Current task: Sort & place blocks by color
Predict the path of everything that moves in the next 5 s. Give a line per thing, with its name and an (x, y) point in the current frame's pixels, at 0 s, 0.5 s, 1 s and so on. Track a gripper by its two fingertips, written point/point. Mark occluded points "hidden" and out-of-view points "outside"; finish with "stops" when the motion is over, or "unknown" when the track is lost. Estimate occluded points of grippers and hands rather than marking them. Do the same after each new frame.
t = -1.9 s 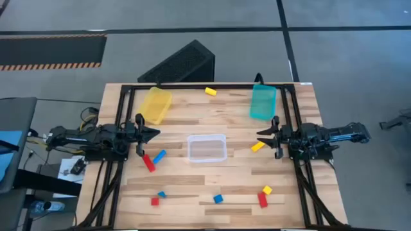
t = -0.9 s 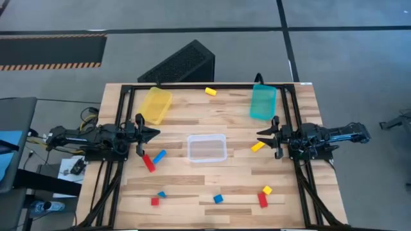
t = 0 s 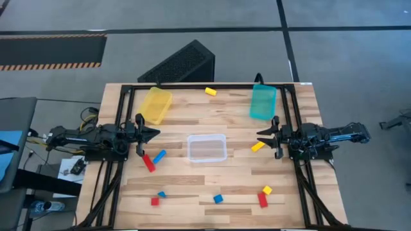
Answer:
robot's left gripper: (160, 132)/(160, 132) (159, 125)/(159, 125) (161, 127)/(161, 127) (170, 108)/(174, 114) (200, 85)/(202, 89) (210, 82)/(213, 86) (212, 85)/(213, 90) (208, 92)/(207, 95) (206, 92)/(205, 97) (205, 91)/(205, 94) (195, 85)/(196, 88)
robot's right gripper: (257, 139)/(257, 133) (257, 136)/(257, 131) (264, 130)/(263, 125) (257, 129)/(257, 125) (254, 129)/(255, 126) (253, 131)/(254, 128) (252, 136)/(253, 133) (252, 137)/(253, 135) (252, 137)/(253, 135) (252, 137)/(253, 134) (251, 131)/(253, 129)

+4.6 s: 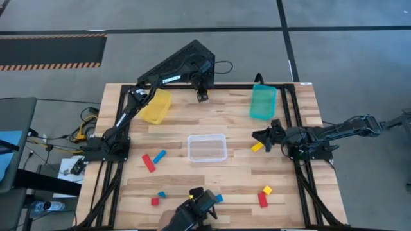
long yellow block: (258, 146) (258, 146) (258, 146) (258, 146) (258, 146) (258, 146) (260, 147) (263, 149) (251, 147) (222, 139) (209, 131)
robot's left gripper: (204, 91)/(204, 94) (192, 85)/(193, 88) (159, 92)/(163, 95) (153, 98)/(158, 101) (158, 93)/(164, 99) (186, 107)/(189, 116) (188, 113)/(190, 123) (186, 115)/(188, 124) (186, 115)/(188, 124) (204, 128)/(204, 138) (212, 131)/(212, 141)
robot's right gripper: (252, 135)/(253, 133) (251, 130)/(253, 128) (252, 128)/(254, 126) (251, 129)/(252, 125) (250, 143)/(251, 137) (253, 148)/(254, 140) (255, 149)/(256, 141) (258, 153)/(258, 144) (248, 150)/(248, 147) (214, 139)/(214, 136) (206, 137)/(206, 133)

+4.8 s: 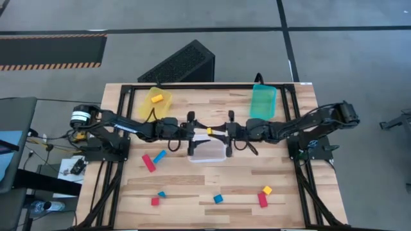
long yellow block: (209, 131) hidden hidden hidden hidden hidden (158, 108) stops
robot's left gripper: (211, 129)/(211, 140) (211, 131)/(212, 136) (193, 110)/(194, 113) (152, 95)/(155, 97) (152, 98)/(157, 101) (173, 104)/(178, 109) (186, 111)/(190, 117) (187, 107)/(192, 113) stops
robot's right gripper: (209, 135)/(209, 132) (206, 137)/(206, 133) (213, 138)/(216, 128) (236, 148)/(239, 140) (253, 155)/(257, 148) (271, 181)/(274, 174) (268, 192)/(271, 183) (267, 193)/(270, 184) (264, 200)/(268, 192) (264, 195)/(267, 188) (261, 188)/(264, 179)

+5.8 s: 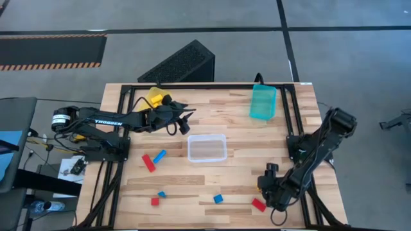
yellow cube: (261, 188) hidden hidden hidden hidden (212, 155) (211, 156) (207, 150) (201, 140) hidden hidden
robot's left gripper: (188, 105)/(193, 112) (189, 113)/(193, 120) (202, 132)/(204, 141) (211, 147)/(210, 154) (211, 147)/(209, 157) (210, 151)/(208, 161) (220, 155)/(218, 165) (220, 158)/(219, 163) (218, 150)/(218, 155) (174, 111)/(178, 114) (151, 104)/(155, 106)
robot's right gripper: (261, 193)/(262, 180) (260, 188)/(259, 181) (233, 161)/(233, 156) (218, 154)/(218, 150) (214, 160)/(213, 156) (211, 158)/(211, 154) (211, 158)/(210, 153) (212, 161)/(211, 156) (213, 154)/(213, 144) (216, 147)/(218, 135) (215, 149)/(216, 136)

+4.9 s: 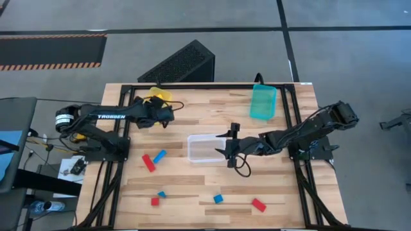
blue cube: (218, 199) (218, 199) (218, 199) (218, 199) (218, 199) (218, 199) (218, 199) (218, 199) (218, 198) (218, 199) (224, 186)
robot's left gripper: (152, 104)/(156, 107) (146, 100)/(153, 105) (165, 115)/(171, 120) (176, 136)/(181, 143) (194, 152)/(197, 161) (195, 165)/(197, 175) (194, 178)/(195, 188) stops
robot's right gripper: (215, 149)/(216, 136) (215, 157)/(216, 145) (209, 161)/(210, 149) (209, 168)/(207, 155) (215, 181)/(212, 169) (221, 203)/(217, 189) (218, 207)/(215, 194) (219, 206)/(217, 194) (220, 203)/(219, 196) (220, 202)/(219, 197) (226, 189)/(226, 184)

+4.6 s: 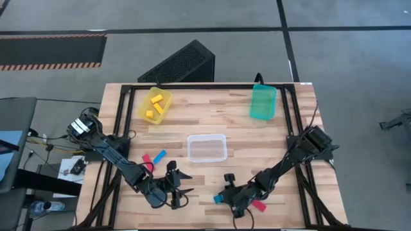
blue cube: (218, 199) (225, 183) (227, 165) (224, 152) (221, 142) (219, 139) (214, 140) (210, 142) stops
robot's left gripper: (192, 179)/(194, 189) (193, 177)/(195, 187) (211, 165)/(212, 174) (219, 145)/(218, 154) (218, 133)/(218, 140) (218, 134)/(218, 142) (205, 126)/(206, 134) (172, 137)/(176, 145) (156, 146)/(161, 152) (164, 150)/(165, 152) (160, 152)/(165, 160)
robot's right gripper: (221, 202)/(219, 196) (228, 186)/(228, 180) (228, 168)/(230, 163) (226, 155)/(228, 151) (223, 144)/(224, 140) (221, 140)/(222, 136) (213, 144)/(214, 139) (210, 150)/(211, 142) (214, 152)/(215, 141) (229, 142)/(233, 131) (234, 143)/(238, 132)

